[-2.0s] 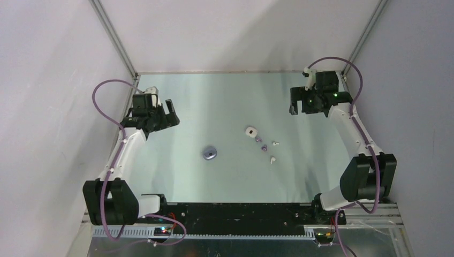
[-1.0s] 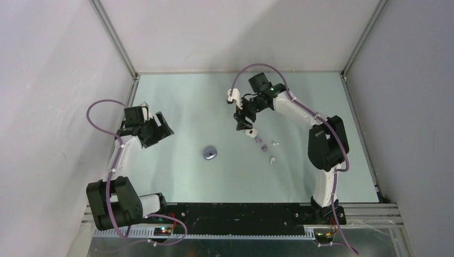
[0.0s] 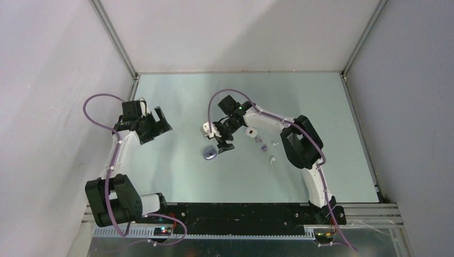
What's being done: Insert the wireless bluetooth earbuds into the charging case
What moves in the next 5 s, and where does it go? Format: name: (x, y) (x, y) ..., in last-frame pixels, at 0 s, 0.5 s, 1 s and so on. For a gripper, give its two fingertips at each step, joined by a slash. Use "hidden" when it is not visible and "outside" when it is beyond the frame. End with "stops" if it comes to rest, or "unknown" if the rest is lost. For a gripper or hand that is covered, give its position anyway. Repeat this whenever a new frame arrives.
purple charging case: (209, 153) (209, 153) (209, 153) (212, 144) (228, 99) (226, 82) (227, 78) (225, 79) (224, 80) (225, 88) (223, 96)
robot's left gripper: (154, 137)/(171, 128) (153, 131)/(169, 122) (156, 134)/(171, 124) (163, 132)/(176, 121) (195, 92)/(205, 93) (217, 83)/(222, 87) (222, 79)/(226, 83) (224, 78)/(227, 81) (226, 80)/(227, 82) (223, 87)/(224, 90) (222, 96)/(223, 101)
robot's right gripper: (218, 153)/(210, 139) (212, 160)/(205, 147) (213, 162)/(207, 150) (213, 153)/(211, 145) (229, 101)/(231, 89) (226, 88)/(229, 76) (227, 83)/(230, 72) (224, 86)/(227, 74) (223, 89)/(229, 70) (241, 85)/(245, 65) (228, 108)/(228, 94)

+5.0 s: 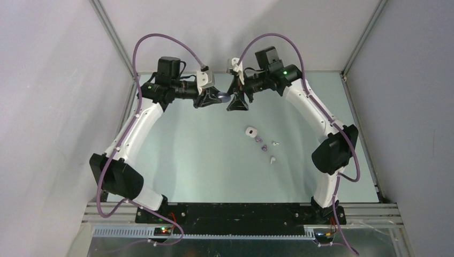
robot's right gripper: (227, 109)/(227, 94) (225, 103)/(225, 97) (232, 102)/(233, 97) (230, 97)/(231, 92) (229, 96)/(230, 91) (229, 96)/(230, 91) (229, 98)/(230, 93) (229, 98)/(231, 93) (230, 99)/(231, 94) (230, 99)/(232, 94) (230, 93)/(234, 84)

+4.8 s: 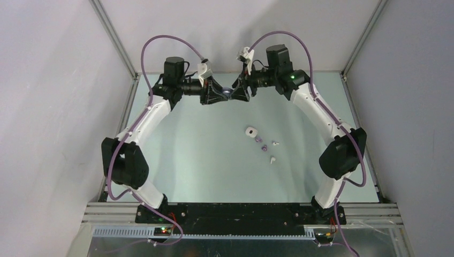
purple charging case: (226, 92) (229, 86) (230, 82) (225, 81) (212, 85) (208, 86) (208, 87) (208, 87) (210, 88) (228, 89) (230, 92)
purple earbud: (258, 139) (258, 139) (258, 139) (258, 139) (258, 139) (258, 139) (258, 139) (258, 139) (260, 134) (242, 104) (232, 95)
robot's left gripper: (228, 94)/(228, 98) (230, 86)/(231, 90) (232, 84)/(233, 89) (224, 84)/(225, 87) (209, 90)/(211, 91) (208, 91)/(210, 93) (208, 92)/(210, 93) (208, 92)/(210, 94) (210, 93)/(212, 94) (229, 92)/(230, 95) (229, 95)/(230, 99)
robot's right gripper: (229, 97)/(232, 87) (230, 84)/(234, 76) (242, 65)/(249, 59) (265, 103)/(268, 97) (261, 130)/(262, 125) (256, 136)/(257, 131) (258, 139)/(259, 134) (258, 141)/(258, 137) (260, 136)/(260, 136) (246, 100)/(246, 100) (231, 94)/(231, 94)

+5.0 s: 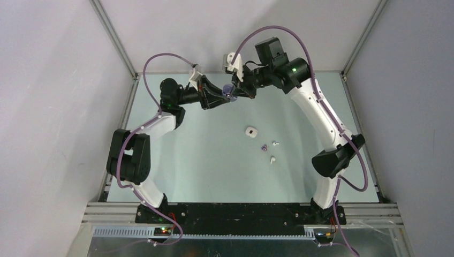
purple charging case: (230, 92) (230, 93) (231, 94) (231, 94) (224, 79) (214, 63) (201, 64) (201, 75) stops
purple earbud: (231, 94) (227, 93) (226, 93) (227, 95) (221, 81) (211, 66) (199, 68) (199, 78) stops
robot's left gripper: (229, 95)/(230, 99) (229, 96)/(230, 100) (229, 97)/(230, 101) (229, 97)/(230, 100) (229, 96)/(230, 100) (208, 56)/(211, 60) (201, 71)/(206, 74) (200, 80)/(205, 83) stops
robot's right gripper: (230, 94)/(230, 94) (228, 91)/(228, 91) (227, 92)/(227, 92) (225, 96)/(226, 91) (227, 85)/(229, 77) (260, 106)/(262, 100) (267, 140)/(267, 138) (263, 136)/(262, 135) (262, 137)/(262, 136) (255, 142)/(256, 141) (258, 145)/(261, 144)

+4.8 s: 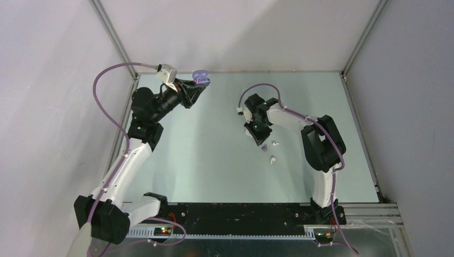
purple charging case: (201, 77) (201, 80) (201, 81) (201, 82) (203, 83) (206, 85) (207, 88) stops
purple earbud: (199, 80) (199, 82) (199, 84) (199, 84) (201, 86) (204, 88) (205, 90) stops
purple earbud: (264, 148) (264, 148) (264, 149) (265, 149) (271, 151) (275, 153) (275, 153) (275, 153) (275, 153) (274, 152) (273, 150)
robot's left gripper: (200, 82)/(204, 85) (200, 84)/(205, 87) (200, 85)/(205, 88) (201, 86)/(205, 89) (201, 87)/(205, 89) (206, 90)/(209, 93) (206, 93)/(210, 96) stops
robot's right gripper: (258, 145)/(259, 144) (259, 147)/(262, 145) (262, 150)/(264, 148) (261, 150)/(263, 148) (260, 153)/(260, 153) (264, 142)/(265, 141) (277, 158)/(277, 156) (274, 155)/(274, 154) (276, 157)/(275, 156) (275, 155)/(275, 152) (273, 151)/(273, 151)

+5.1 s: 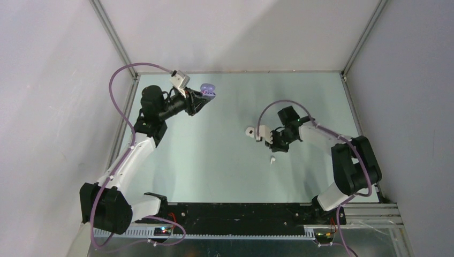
purple charging case: (208, 91) (217, 100) (221, 110) (220, 107) (213, 102) stops
purple earbud: (205, 93) (214, 102) (217, 111) (216, 109) (210, 105) stops
purple earbud: (272, 149) (262, 139) (247, 119) (245, 124) (285, 124) (298, 135) stops
robot's left gripper: (206, 95)/(210, 98) (215, 103)/(217, 107) (219, 111)/(219, 117) (217, 108)/(219, 114) (211, 105)/(214, 110) stops
robot's right gripper: (272, 150)/(272, 150) (262, 140)/(262, 140) (247, 122)/(247, 122) (243, 124)/(243, 124) (283, 121)/(283, 121) (300, 134)/(300, 134) (295, 116)/(301, 120) (296, 122)/(299, 120) (303, 139)/(305, 136) (301, 131)/(303, 128) (299, 132)/(300, 129)

